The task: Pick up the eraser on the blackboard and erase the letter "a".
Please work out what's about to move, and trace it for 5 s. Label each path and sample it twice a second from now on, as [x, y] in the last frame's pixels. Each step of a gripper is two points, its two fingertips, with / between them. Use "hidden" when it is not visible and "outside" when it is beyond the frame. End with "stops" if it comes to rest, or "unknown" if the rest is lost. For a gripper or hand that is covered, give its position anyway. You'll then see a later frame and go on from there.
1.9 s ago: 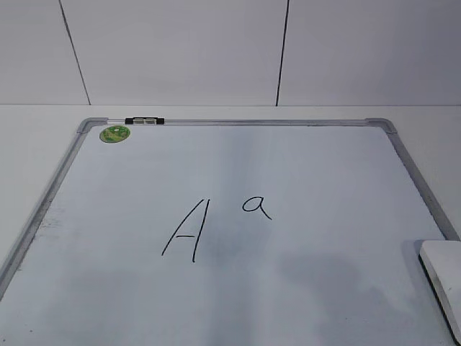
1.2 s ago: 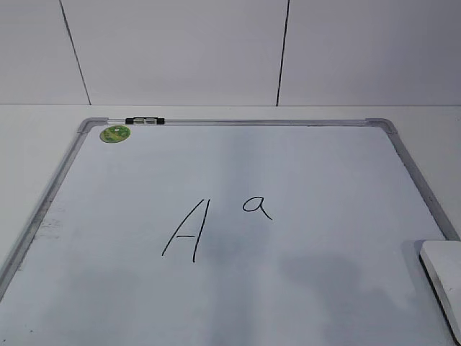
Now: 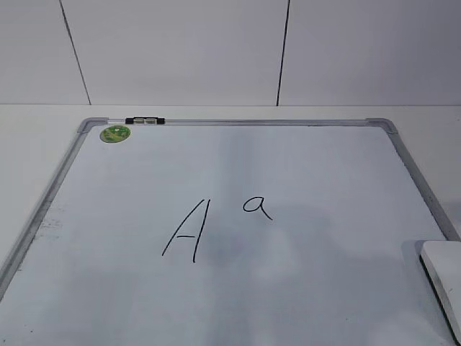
right gripper: outside outside outside outside outside outside outside outside [460, 319]/[460, 313] [454, 316]/[460, 309] [449, 311]/[460, 304]

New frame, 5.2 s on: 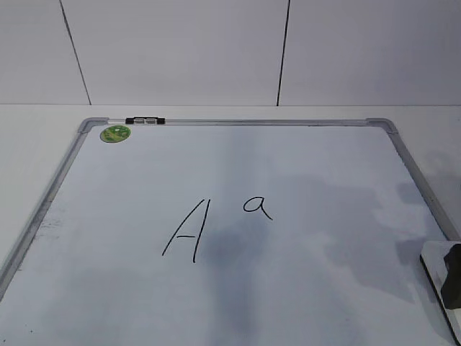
white board eraser: [460, 292] [460, 292] [460, 292] [460, 292] [460, 292] [460, 292] [460, 292] [460, 292] [460, 292] [460, 290] [460, 277]
right gripper: [448, 309]/[460, 302] [444, 309]/[460, 303] [441, 310]/[460, 303] [439, 306]/[460, 299] [438, 309]/[460, 303] [438, 311]/[460, 305] [438, 311]/[460, 305] [438, 311]/[460, 305] [438, 311]/[460, 305] [441, 310]/[460, 303] [442, 296]/[460, 289]

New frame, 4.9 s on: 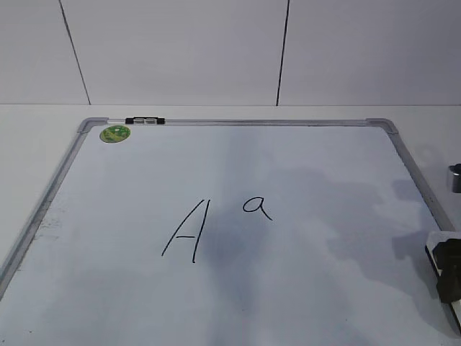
white board eraser: [460, 282] [460, 259] [431, 200] [388, 191] [354, 208] stops
left gripper: outside outside outside outside outside outside outside [0, 181]/[0, 185] [20, 202]/[1, 205] [33, 189]/[13, 192] [38, 198]/[20, 201]
right gripper: [444, 302]/[460, 295] [436, 276]/[460, 267] [404, 221]/[460, 208] [360, 212]/[426, 193] [328, 227]/[390, 203] stops

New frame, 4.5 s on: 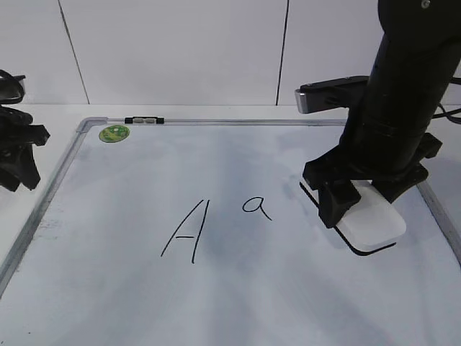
white board eraser: [354, 208] [354, 208] [354, 208] [354, 208] [351, 204] [317, 195] [294, 195] [283, 202] [273, 208] [269, 210] [258, 216]
left gripper: [33, 188]/[14, 191] [39, 198]/[20, 201] [44, 208]/[26, 212] [43, 209]/[34, 211] stops
right gripper: [329, 228]/[390, 203] [329, 228]/[390, 203] [329, 228]/[390, 203] [330, 228]/[390, 203] [326, 223]/[387, 200] [295, 211]/[349, 188] [273, 210]/[323, 188] [264, 216]/[310, 194] [255, 222]/[298, 200] [250, 224]/[293, 202] [238, 231]/[281, 207]

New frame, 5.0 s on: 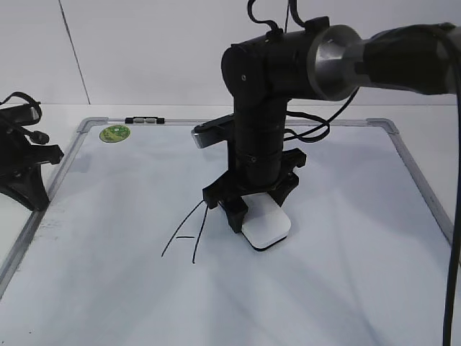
white board eraser: [257, 217] [270, 209] [282, 201] [302, 173] [330, 119] [367, 81] [425, 96] [446, 83] [459, 106] [455, 108] [441, 130]
left gripper: [43, 209]/[35, 211] [43, 209]/[36, 211] [43, 209]/[36, 211] [43, 209]/[36, 211] [43, 209]/[36, 211] [43, 209]/[35, 211] [44, 207]/[35, 210] [46, 200]/[32, 203] [35, 168]/[16, 172] [24, 144]/[3, 147] [22, 139]/[2, 142]
right gripper: [237, 232]/[279, 208] [250, 224]/[293, 201] [263, 215]/[306, 194] [281, 187]/[327, 167] [306, 134]/[359, 115] [339, 98]/[400, 79] [396, 117]/[459, 99] [413, 104]/[460, 88] [430, 128]/[460, 113] [427, 130]/[460, 116] [415, 148]/[460, 138]

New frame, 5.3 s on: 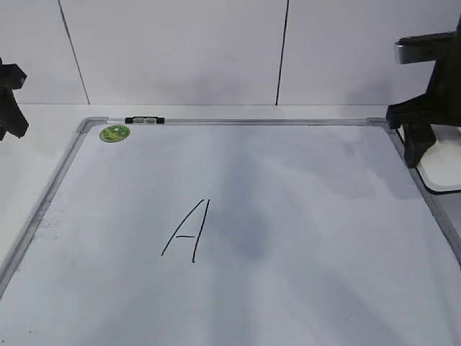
white board eraser: [435, 152] [426, 176] [411, 182] [413, 183] [411, 187] [414, 190] [416, 192] [415, 194] stops
left gripper: [21, 137]/[1, 140] [21, 137]/[1, 140] [23, 137]/[2, 140] [28, 138]/[8, 141] stops
right gripper: [411, 167]/[460, 160] [401, 188]/[457, 178] [387, 193]/[439, 185] [389, 195]/[441, 186] [387, 198]/[440, 189] [390, 201]/[442, 193] [392, 201]/[444, 195] [392, 202]/[443, 197] stops

